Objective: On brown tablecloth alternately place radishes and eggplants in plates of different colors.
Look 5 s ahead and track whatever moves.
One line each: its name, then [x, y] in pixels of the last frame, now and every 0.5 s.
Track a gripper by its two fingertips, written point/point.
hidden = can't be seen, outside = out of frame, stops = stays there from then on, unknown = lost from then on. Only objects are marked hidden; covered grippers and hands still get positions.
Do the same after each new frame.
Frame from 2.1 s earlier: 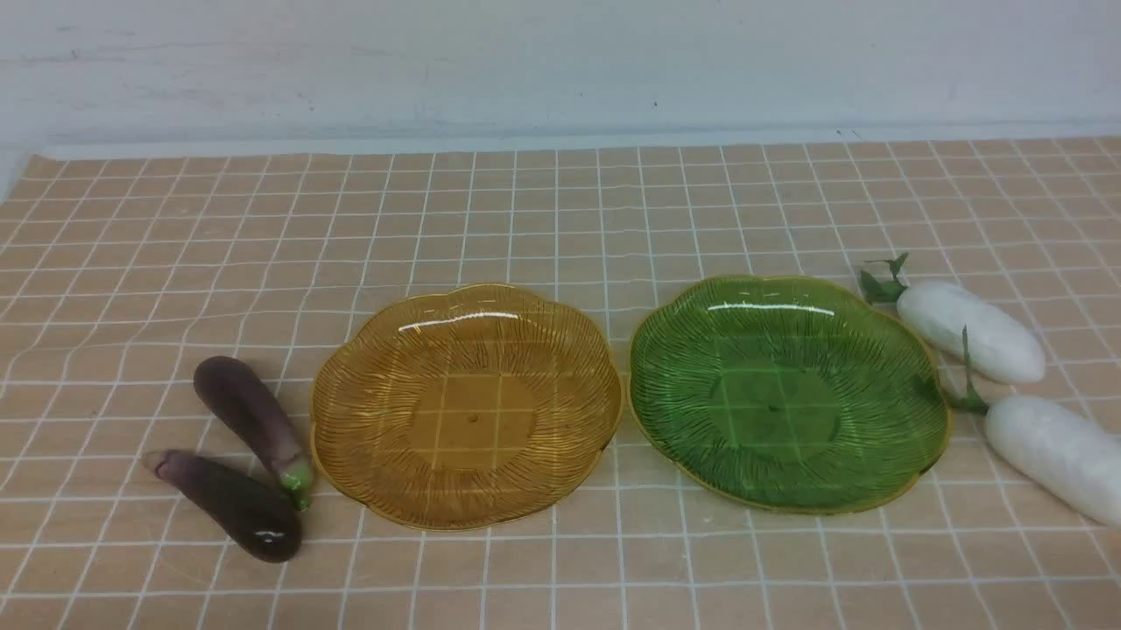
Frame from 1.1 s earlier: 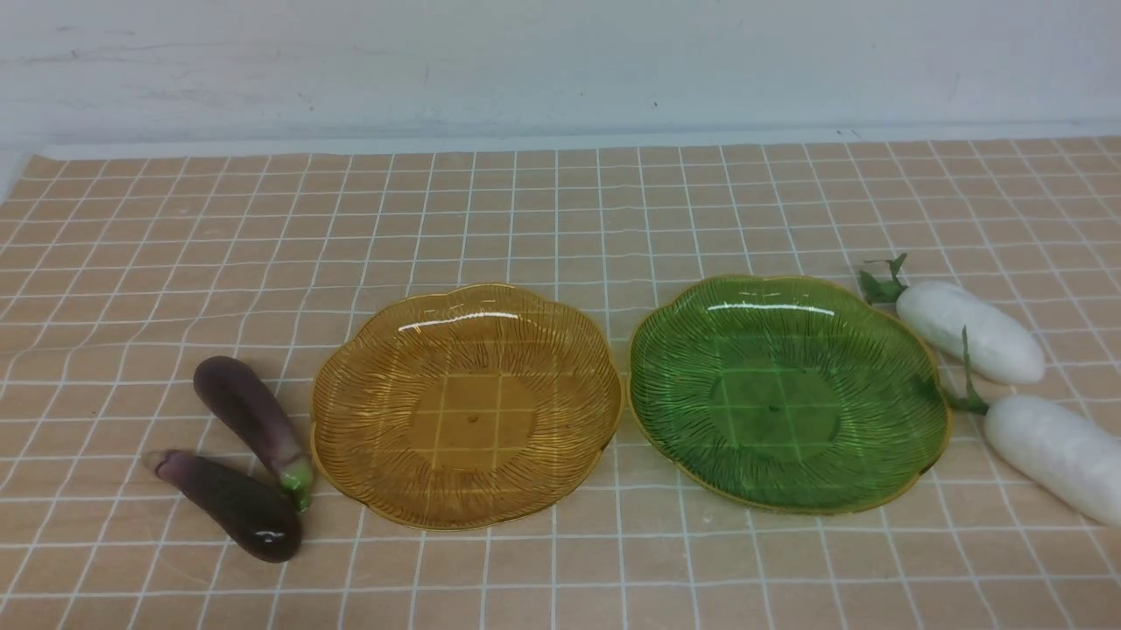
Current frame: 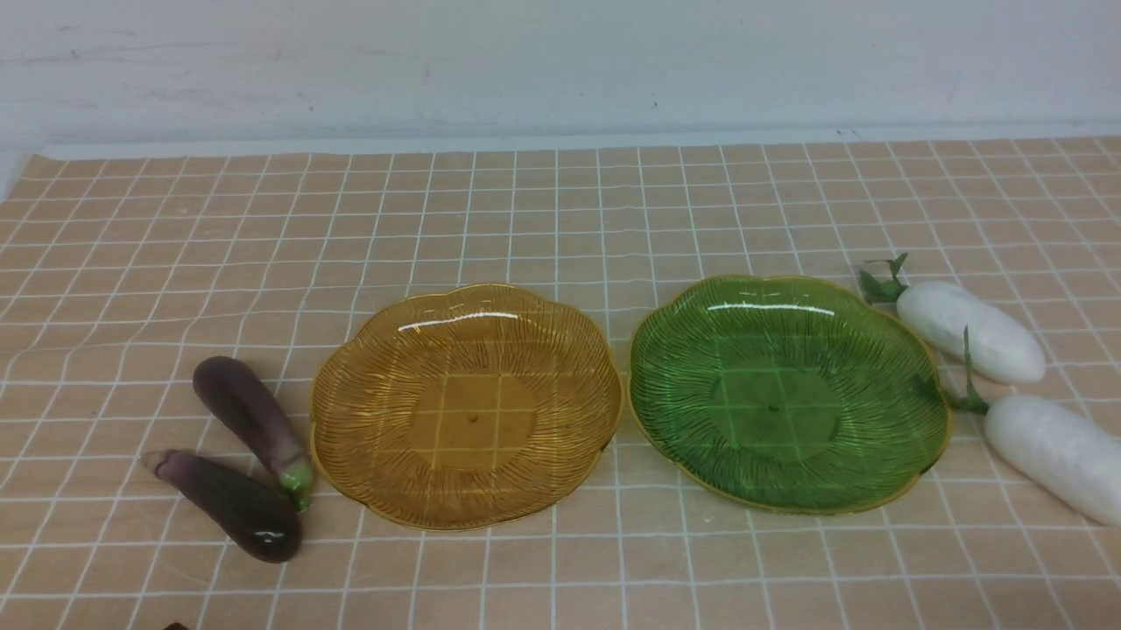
white radish with green leaves: [1058, 455] [1058, 455] [1058, 455] [1053, 417] [1048, 369] [839, 319] [757, 390] [750, 396] stops
white radish with green leaves: [967, 329] [967, 329] [967, 329] [967, 329] [967, 329] [967, 329] [967, 329] [967, 329] [974, 328] [962, 290] [871, 318]
robot's left gripper: outside [199, 617]/[199, 617] [185, 628]/[194, 625] outside/[209, 623] outside outside outside outside outside outside [119, 531]/[203, 491]
robot's right gripper: outside outside [1072, 426]/[1105, 422] [1024, 471]/[1108, 437] [984, 364]/[1059, 356] [741, 382]/[806, 369] [973, 275]/[978, 273] [958, 310]/[1011, 290] [956, 340]/[1012, 318] [814, 319]/[868, 323] [780, 341]/[865, 335]

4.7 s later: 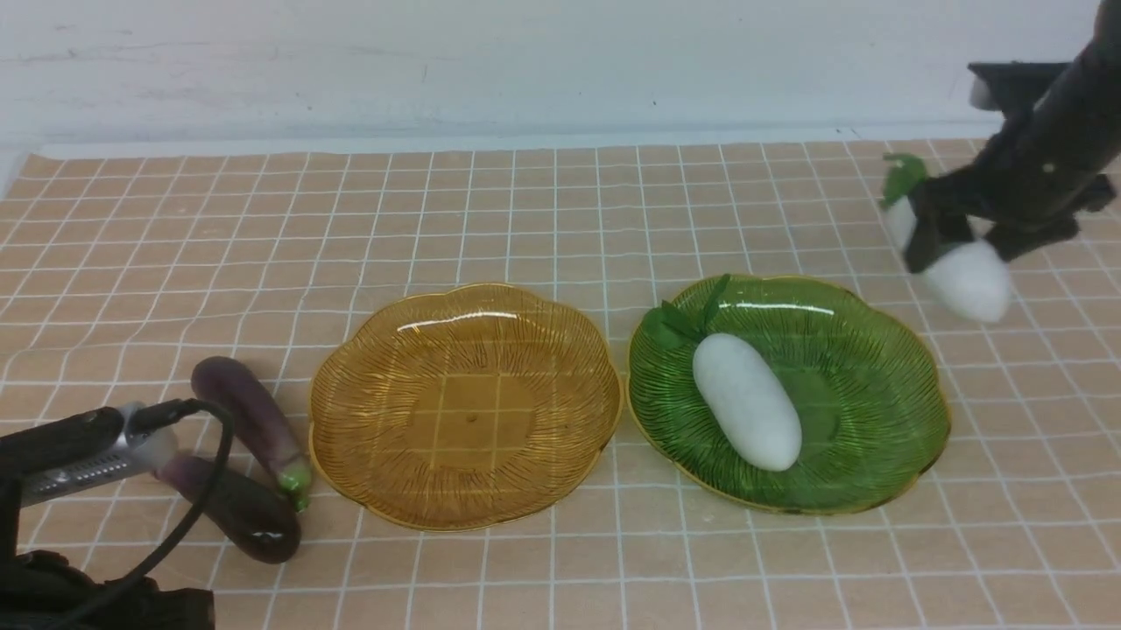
white radish with green leaves: [944, 252] [821, 362] [824, 385] [825, 394] stops
dark purple eggplant: [233, 506] [233, 506] [233, 506] [219, 515] [181, 498] [248, 428] [405, 364] [484, 388] [543, 406] stops
purple eggplant with green stem: [252, 420] [252, 420] [252, 420] [252, 420] [252, 420] [252, 420] [252, 420] [252, 420] [252, 420] [240, 432] [331, 398]
robot's left gripper: [121, 623]/[195, 593] [125, 518]/[199, 469] [196, 522]/[233, 493] [169, 420]/[206, 400] [373, 344]/[411, 335] [389, 366]/[462, 357] [216, 369]/[267, 361] [207, 392]/[283, 377] [226, 380]/[265, 378] [460, 369]/[503, 368] [440, 371]/[471, 374]
robot's right gripper: [788, 379]/[848, 371] [813, 241]/[901, 235] [833, 216]/[914, 210] [896, 182]/[909, 179] [1017, 291]/[1018, 291] [1013, 377]/[1014, 377] [1013, 377]/[1013, 377] [1013, 377]/[1013, 377] [1003, 378]/[1004, 377] [1047, 358]/[1047, 358] outside

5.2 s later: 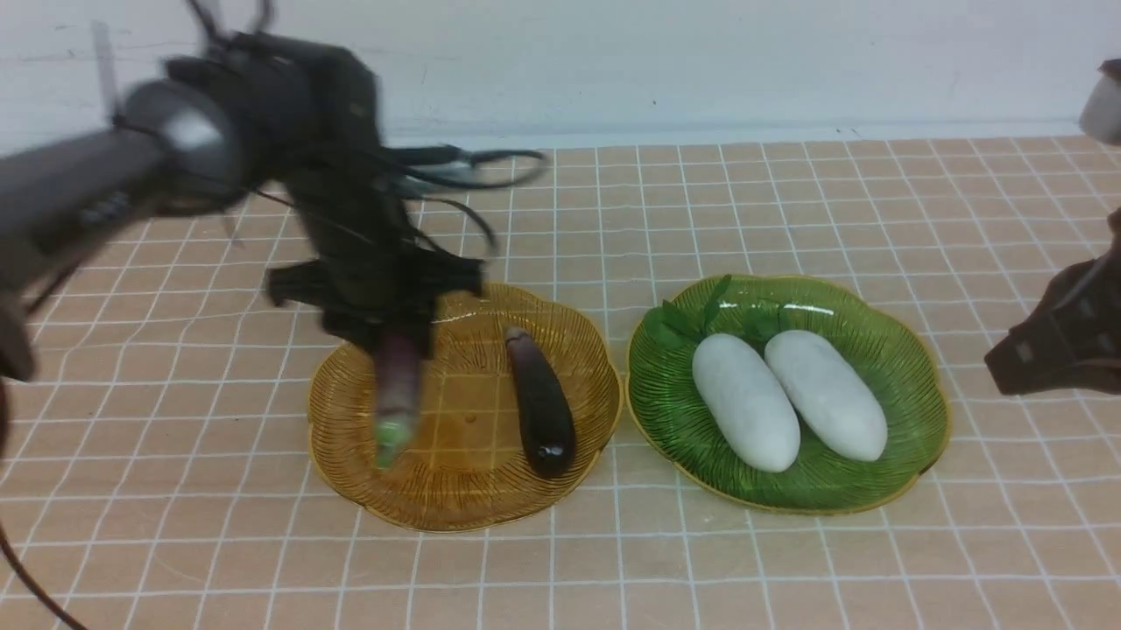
purple eggplant with green stem: [398, 371] [444, 396] [466, 405] stops
robot's left gripper: [431, 355]/[437, 356] [420, 322]/[420, 322] [403, 314]/[403, 314] [343, 258]/[343, 258] [230, 203]/[230, 203] [71, 383]/[71, 383] [2, 514]/[2, 514] [23, 570]/[23, 570] [97, 628]/[97, 628] outside outside

